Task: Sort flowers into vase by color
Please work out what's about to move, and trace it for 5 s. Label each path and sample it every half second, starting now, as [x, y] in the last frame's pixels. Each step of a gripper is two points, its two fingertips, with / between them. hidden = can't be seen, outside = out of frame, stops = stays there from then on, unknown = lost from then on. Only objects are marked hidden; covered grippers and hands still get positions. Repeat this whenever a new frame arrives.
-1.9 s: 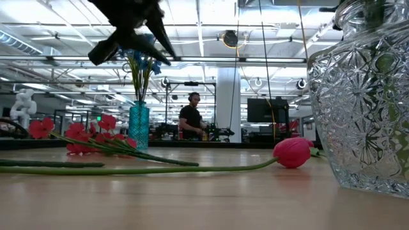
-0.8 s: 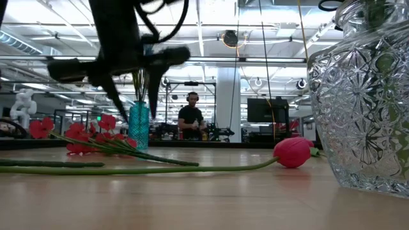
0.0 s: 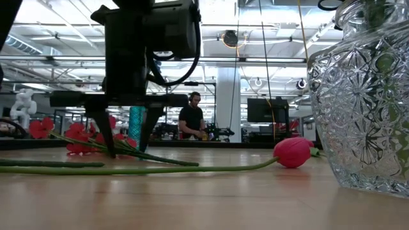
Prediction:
red flower sprig: [96, 141] [118, 137] [103, 92] [96, 52] [91, 26] [98, 23] [114, 30] [110, 21] [101, 8] [101, 12] [107, 24]
yellow flower sprig: [45, 164] [45, 164] [29, 162] [23, 161] stops
robot's left gripper: [115, 164]/[140, 162] [109, 162]/[116, 162] [84, 109]/[85, 110] [93, 58]/[94, 58] [80, 33]/[81, 33] [88, 49]/[88, 49] [112, 54]/[112, 54] [110, 14]/[111, 14] [101, 13]/[101, 13] [107, 35]/[107, 35] [112, 44]/[112, 44]
robot's right gripper: [353, 117]/[353, 117] [353, 117]/[353, 117] [353, 117]/[353, 117] [339, 111]/[339, 111] [316, 108]/[316, 108] [302, 118]/[303, 118] [301, 120]/[301, 120] [301, 120]/[301, 120] [292, 115]/[292, 115] stops

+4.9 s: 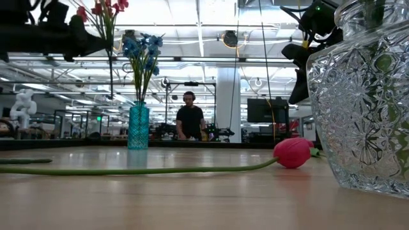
red flower sprig: [105, 23] [115, 27] [124, 35] [131, 50] [133, 60] [133, 61] [132, 61] [130, 61] stops
robot's left gripper: [111, 44]/[111, 44] [120, 43]/[120, 43] [132, 50]/[133, 50] [137, 62]/[137, 62] [138, 78]/[139, 77] [137, 79]/[140, 75] [131, 67]/[135, 61] [118, 66]/[122, 61] [105, 77]/[110, 68] [117, 60]/[120, 47] [137, 57]/[141, 40]
robot's right gripper: [289, 113]/[289, 113] [289, 113]/[289, 113] [289, 113]/[289, 113] [289, 113]/[289, 113] [289, 113]/[289, 113] [289, 113]/[289, 113] [289, 113]/[289, 113] [289, 113]/[289, 113] [290, 113]/[290, 113] [293, 115]/[293, 115] [331, 134]/[335, 134]

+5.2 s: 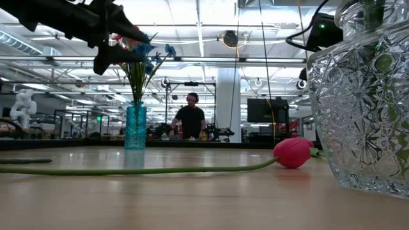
pink tulip with leaves: [318, 151] [318, 151] [314, 153] [312, 153] [309, 141] [278, 83] [246, 25] [201, 3] [157, 8] [151, 11] [150, 19]
robot's left gripper: [145, 58]/[149, 40] [151, 54]/[155, 34] [149, 57]/[154, 38] [148, 61]/[152, 43] [147, 63]/[152, 45] [147, 63]/[151, 49] [143, 52]/[145, 39] [119, 58]/[122, 45] [113, 69]/[114, 59] [106, 71]/[107, 60] [104, 73]/[105, 63]
robot's right gripper: [324, 132]/[332, 134] [319, 159]/[330, 160] [310, 156]/[322, 159] [304, 170]/[316, 172] [310, 157]/[311, 157] [287, 77]/[287, 77] [248, 21]/[248, 21] outside [158, 7]/[158, 7] [154, 9]/[155, 9] [153, 10]/[153, 10]

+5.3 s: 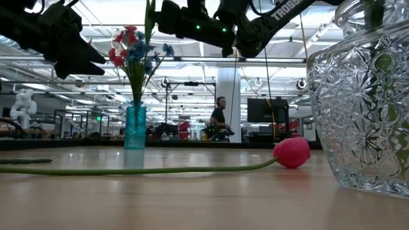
pink tulip with leaves: [149, 24] [148, 34] [146, 45] [145, 55] [143, 63] stops
robot's left gripper: [105, 73]/[105, 62] [105, 73]/[105, 62] [105, 73]/[106, 62] [105, 72]/[106, 62] [105, 72]/[106, 62] [105, 72]/[106, 62] [105, 72]/[106, 62] [107, 69]/[108, 58] [109, 65]/[110, 53] [113, 62]/[115, 49] [136, 70]/[139, 61]
robot's right gripper: [152, 22]/[152, 22] [150, 38]/[150, 38] [146, 41]/[146, 41] [140, 63]/[140, 63] [146, 63]/[147, 63] [142, 59]/[147, 62] [155, 45]/[161, 48] [221, 53]/[227, 56] [273, 107]/[281, 107] [299, 136]/[309, 135] [312, 119]/[322, 120]

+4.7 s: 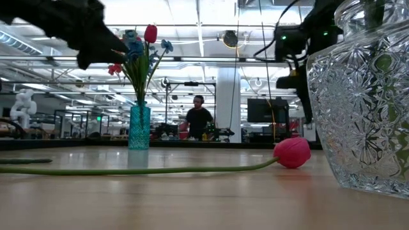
yellow flower sprig: [23, 161] [23, 161] [23, 161] [23, 161] [23, 161] hidden [116, 31] [158, 27] [195, 16] [204, 11] [205, 11]
robot's left gripper: [127, 61]/[129, 51] [118, 69]/[121, 62] [2, 113]/outside outside outside outside [123, 61]/[124, 60] [198, 37]/[198, 36] [223, 22]/[224, 21] [224, 20]/[224, 18] [224, 20]/[225, 17]
robot's right gripper: [309, 131]/[320, 131] [313, 114]/[322, 116] [314, 113]/[321, 115] [311, 112]/[318, 114] [308, 111]/[315, 114] [304, 108]/[308, 110] [284, 67]/[284, 68] [266, 44]/[261, 38] [245, 31]/[240, 21] [224, 41]/[219, 31] [221, 37]/[220, 36]

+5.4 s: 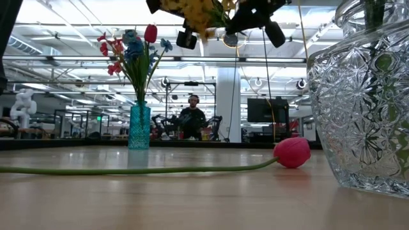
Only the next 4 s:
yellow flower sprig: [206, 11] [257, 15] [304, 5] hidden hidden [373, 5] [371, 14] [370, 22] [369, 29]
robot's left gripper: [221, 25]/[226, 10] outside outside [169, 28]/[175, 15] [152, 27]/[156, 13] [151, 26]/[155, 11] [151, 25]/[154, 9] [152, 23]/[155, 7] [151, 22]/[153, 6]
robot's right gripper: [227, 42]/[227, 41] [287, 48]/[287, 48] [331, 21]/[331, 22] outside outside outside outside outside outside

